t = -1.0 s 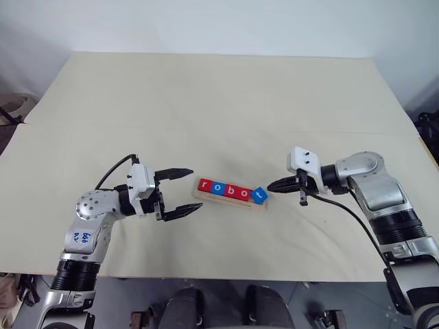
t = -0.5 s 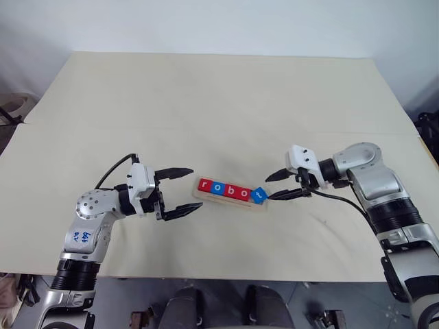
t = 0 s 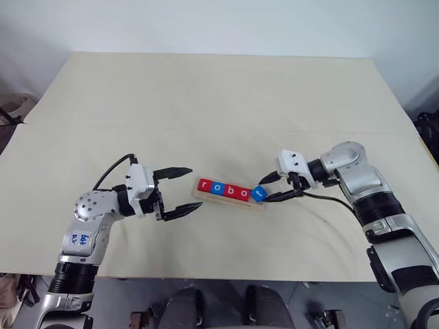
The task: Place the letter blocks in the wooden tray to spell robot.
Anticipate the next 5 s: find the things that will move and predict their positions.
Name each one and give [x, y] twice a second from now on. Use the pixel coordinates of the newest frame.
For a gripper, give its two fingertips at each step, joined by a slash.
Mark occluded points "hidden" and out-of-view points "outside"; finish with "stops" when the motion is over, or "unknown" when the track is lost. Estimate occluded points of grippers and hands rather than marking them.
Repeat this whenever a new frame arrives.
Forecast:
right gripper: [259, 184]/[262, 201] [259, 184]/[262, 200] [263, 180]/[265, 195] [261, 188]/[261, 202] [259, 181]/[261, 208] [245, 175]/[246, 195] [240, 182]/[241, 192] [240, 188]/[240, 190] [240, 182]/[241, 184] [241, 187]/[241, 189] [254, 183]/[254, 185]

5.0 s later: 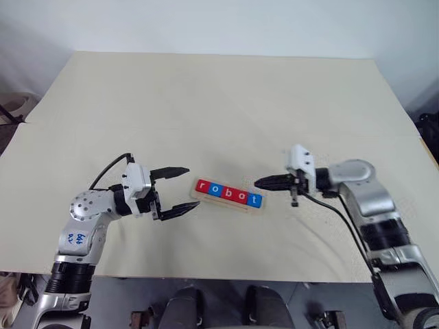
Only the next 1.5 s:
left gripper: [190, 170]/[200, 202] [168, 175]/[178, 205] [158, 166]/[171, 195] [158, 161]/[171, 190]
right gripper: [254, 183]/[254, 185] [295, 186]/[288, 209] [304, 185]/[292, 215] [303, 180]/[289, 208]

